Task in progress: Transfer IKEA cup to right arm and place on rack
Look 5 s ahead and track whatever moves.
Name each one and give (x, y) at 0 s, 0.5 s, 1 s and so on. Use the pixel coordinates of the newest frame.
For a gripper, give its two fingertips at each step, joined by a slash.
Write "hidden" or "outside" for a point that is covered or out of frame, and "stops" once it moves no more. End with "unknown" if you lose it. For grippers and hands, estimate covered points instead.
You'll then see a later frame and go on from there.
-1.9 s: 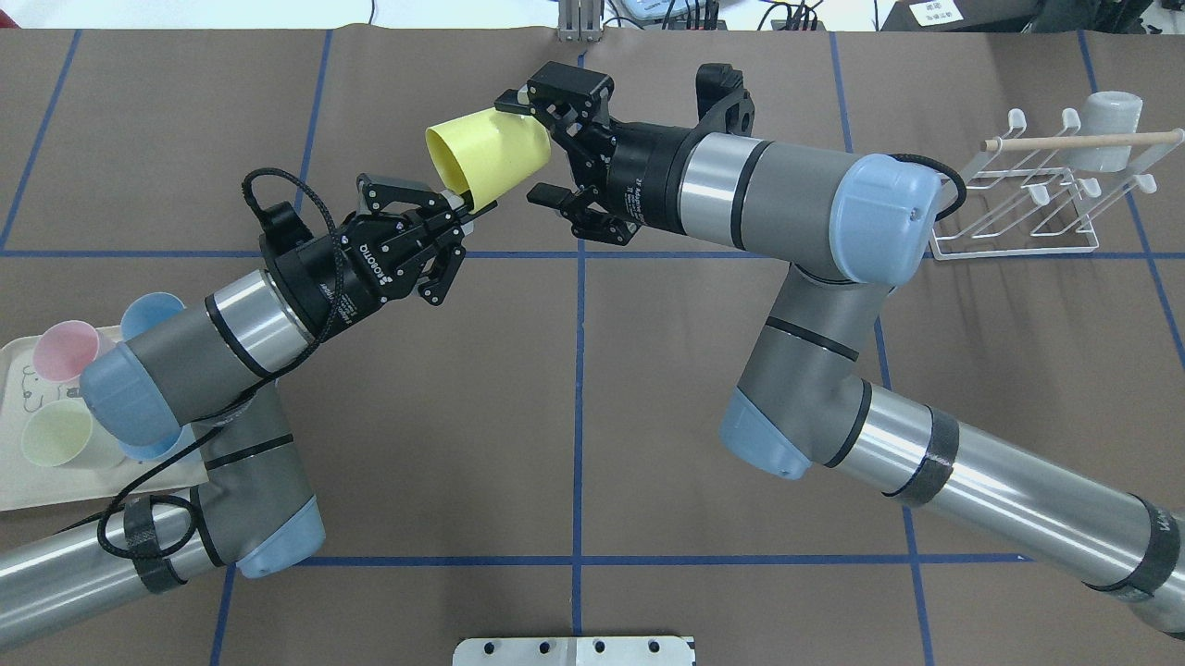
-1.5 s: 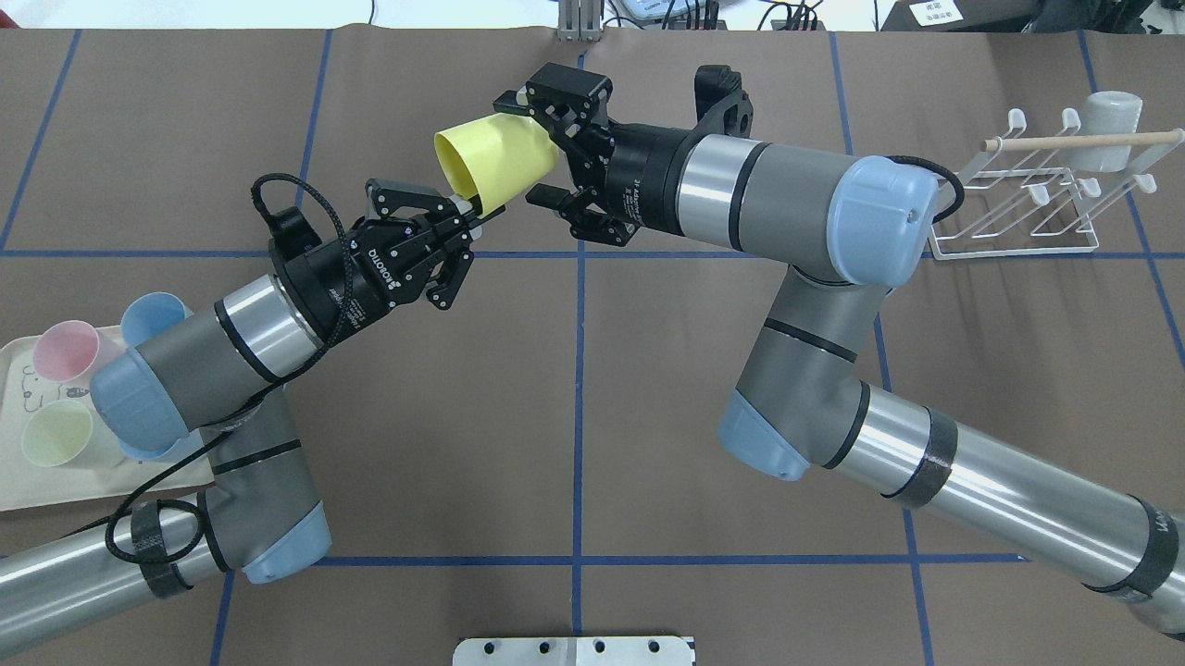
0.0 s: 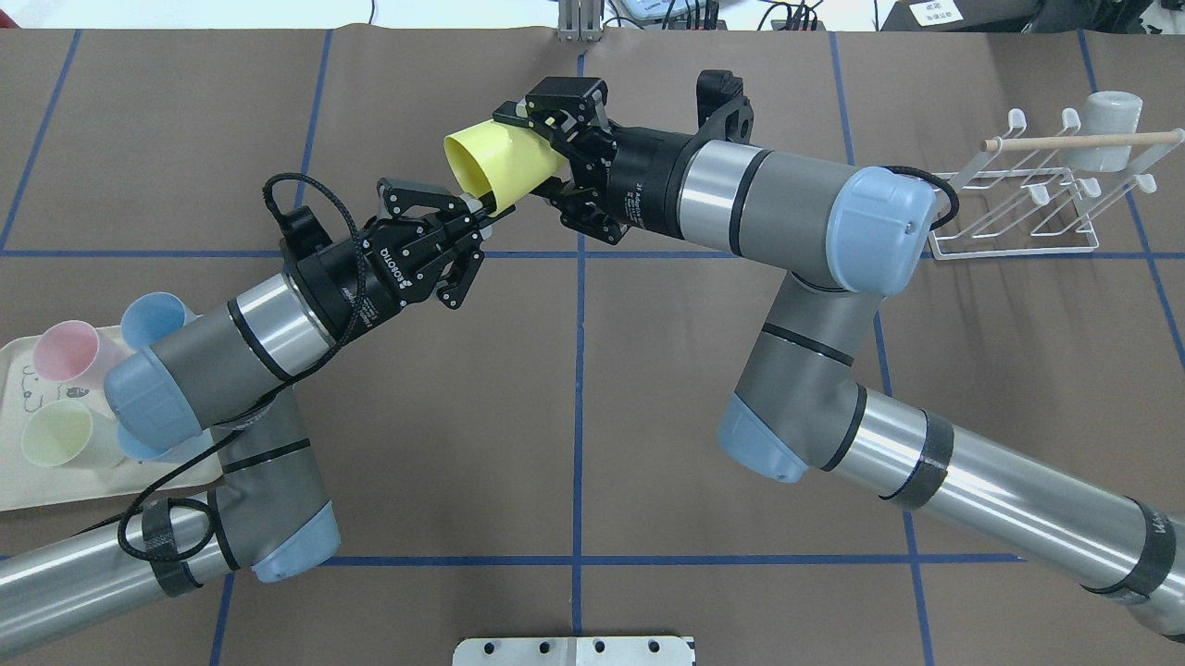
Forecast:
yellow cup: (504, 161) (548, 137) (593, 113) (677, 80) (792, 46) (916, 21) (1040, 16) (1080, 26) (1085, 44) (1087, 66) (1088, 87)
robot's left gripper: (509, 200)/(508, 197) (507, 229)/(486, 176) (492, 243)/(466, 172) (459, 237)/(447, 183) (429, 226)/(443, 184) (407, 221)/(453, 183) (398, 226)/(452, 191) (396, 232)/(451, 198) stops
robot's right gripper: (501, 115)/(522, 177) (511, 107)/(530, 167) (548, 72)/(570, 126) (674, 41)/(704, 77) (784, 18)/(828, 39) outside/(961, 3) outside (1065, 2)/(1122, 9) (1061, 33)/(1117, 36) (1061, 63)/(1115, 65) (1065, 78)/(1118, 80)

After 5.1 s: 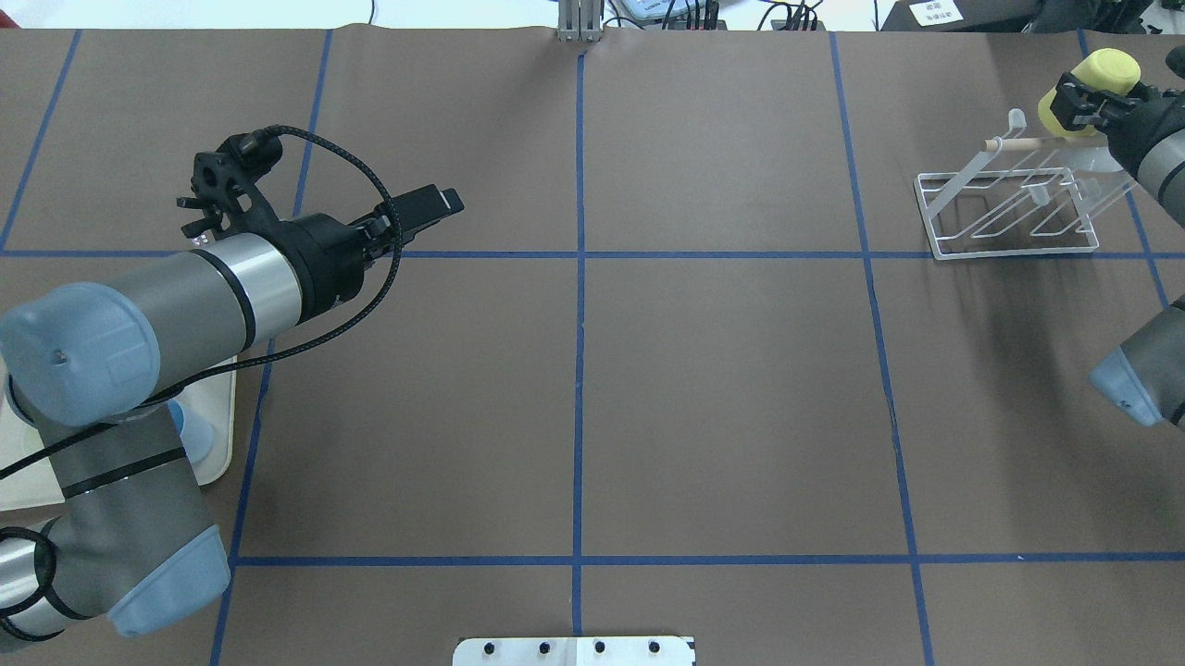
yellow cup: (1089, 91) (1081, 99) (1064, 118) (1048, 135) (1048, 135) (1048, 135) hidden hidden hidden (1048, 135) (1048, 135)
robot's left gripper: (400, 235)/(454, 201) (402, 234)/(457, 200) (403, 234)/(457, 200) (402, 234)/(457, 200) (396, 233)/(450, 198) (300, 233)/(355, 202) (107, 237)/(172, 215) (6, 271)/(80, 266) outside/(47, 307) outside/(45, 305) outside/(46, 314)
robot's right gripper: (1063, 80)/(1117, 82) (1057, 87)/(1110, 88) (1053, 93)/(1121, 92) (1054, 90)/(1129, 88) (1087, 32)/(1162, 31) outside (911, 36)/(972, 62) (827, 63)/(878, 103) (807, 78)/(856, 120) (800, 84)/(848, 125) (799, 87)/(847, 127)

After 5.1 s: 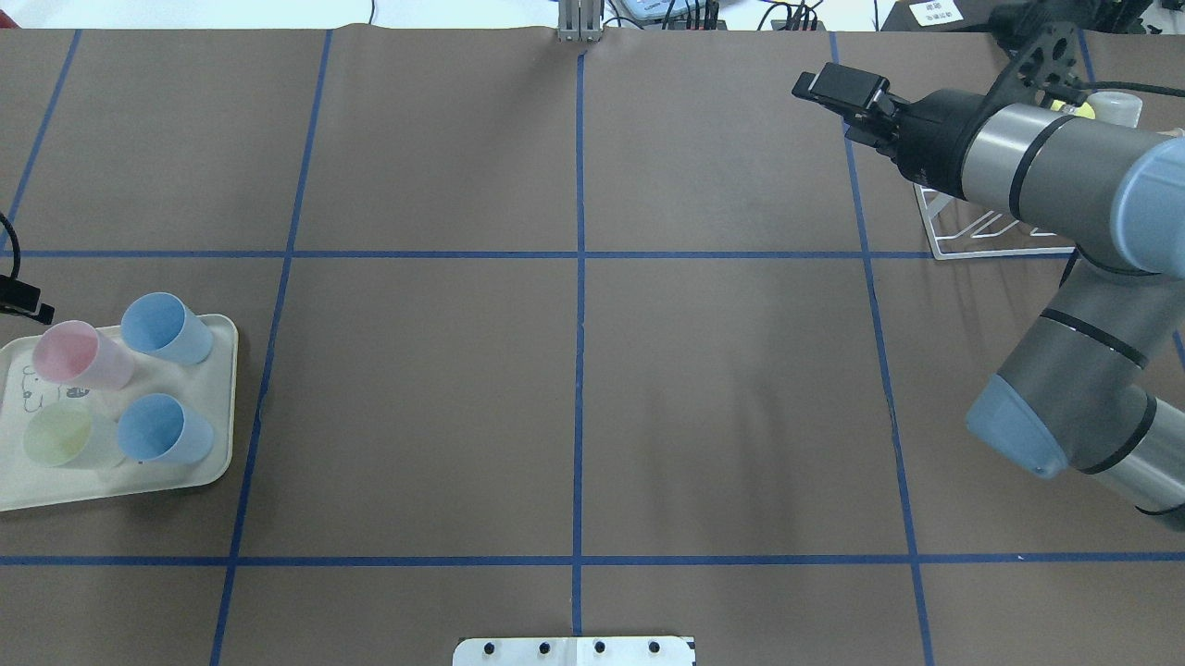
pink cup: (82, 355) (82, 355) (80, 354) (49, 329) (5, 293) (42, 160) (181, 106) (346, 121) (408, 98) (455, 109) (473, 120)
robot's left gripper: outside/(47, 318) outside/(63, 338) (23, 345)/(65, 347) (40, 348)/(42, 348) outside outside (144, 121)/(146, 120) (322, 147)/(323, 145) (395, 134)/(395, 132) (450, 153)/(449, 151) (461, 147)/(460, 145)
robot's right gripper: (799, 87)/(847, 127) (798, 88)/(847, 128) (799, 88)/(848, 128) (798, 90)/(847, 129) (794, 90)/(843, 129) (788, 94)/(837, 134) (774, 106)/(817, 152) (705, 144)/(740, 196) (609, 185)/(643, 244) (571, 161)/(603, 228) (566, 123)/(594, 197)

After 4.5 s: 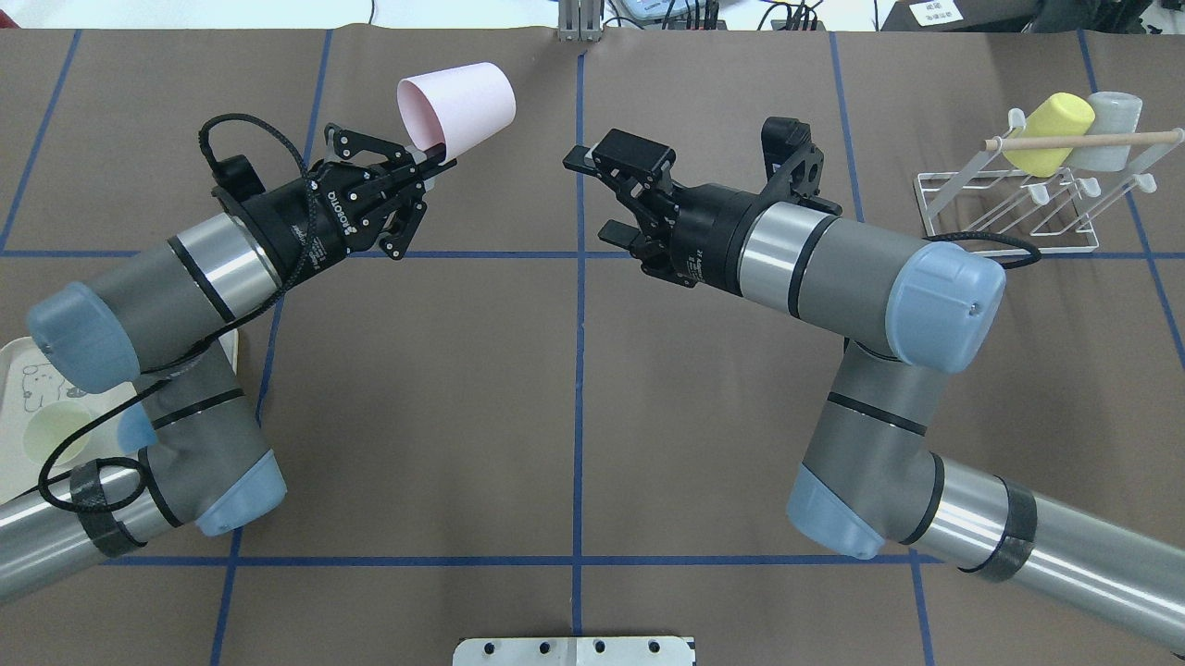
pink cup: (456, 109) (473, 120) (491, 131) (508, 145) (525, 161) (544, 176) (550, 184) (566, 171) (589, 145) (635, 112) (741, 63)
robot's left gripper: (450, 153)/(449, 151) (461, 147)/(460, 145) (487, 170)/(486, 168) (505, 191)/(505, 189) (522, 204)/(521, 202) (547, 218)/(547, 216) (554, 226)/(553, 225) (559, 235)/(551, 215) (559, 264)/(522, 182) (539, 257)/(506, 179) (484, 246)/(464, 177)
robot's right gripper: (571, 161)/(603, 227) (566, 123)/(594, 197) (567, 121)/(595, 195) (555, 119)/(584, 193) (542, 115)/(572, 189) (541, 114)/(571, 188) (541, 115)/(571, 189) (546, 127)/(566, 180) (568, 113)/(583, 162) (621, 40)/(636, 91) outside/(749, 20)

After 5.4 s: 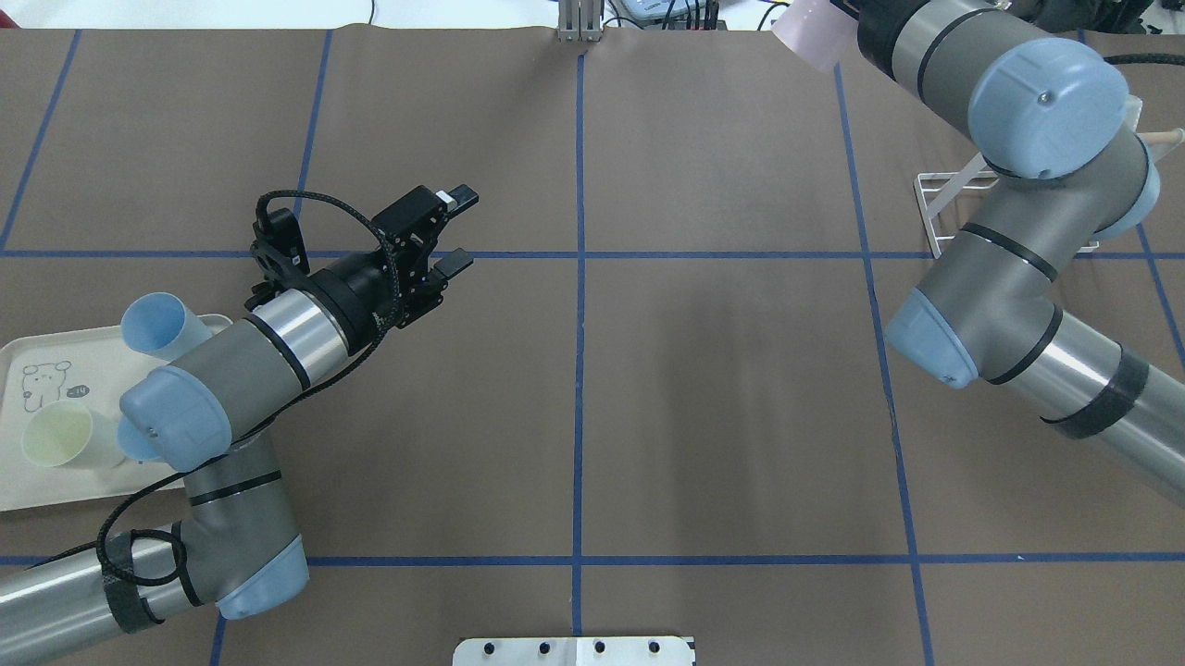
pink cup: (820, 26) (896, 31) (959, 31) (993, 38) (1018, 53) (1017, 75) (1016, 94) (1012, 109) (1005, 123) (999, 135) (995, 139)
robot's left gripper: (467, 250)/(472, 194) (399, 245)/(439, 204) (280, 241)/(342, 207) (227, 245)/(294, 216) stops
robot's right gripper: outside outside outside outside outside/(1084, 5) (1012, 24)/(1068, 34) (1019, 45)/(1075, 54) (1008, 60)/(1064, 69) (997, 75)/(1052, 83) (994, 77)/(1053, 85) (978, 68)/(1056, 76)

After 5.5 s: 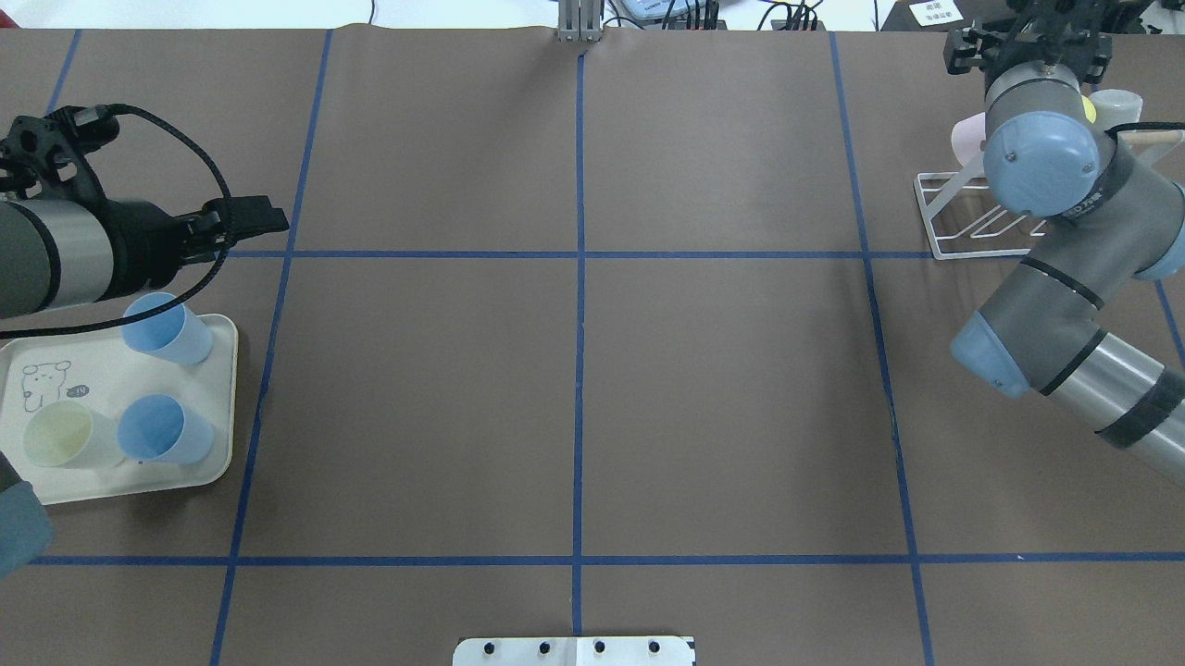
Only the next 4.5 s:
pale green cup: (72, 435) (72, 435) (72, 435) (72, 435) (72, 435) (72, 435) (72, 435) (67, 444) (27, 416) (2, 332)
robot's left gripper: (212, 248)/(280, 221) (86, 266)/(162, 255) outside/(49, 346) outside/(30, 388) outside/(34, 403) outside/(58, 432) outside/(62, 445) (34, 450)/(42, 450) outside outside
robot's right gripper: (978, 29)/(1063, 32) (960, 22)/(1048, 26) (894, 68)/(973, 87) (829, 107)/(894, 148) (791, 131)/(850, 178) (784, 139)/(844, 185) (782, 142)/(842, 188) (776, 143)/(836, 189) (753, 145)/(814, 190) (742, 144)/(800, 191)

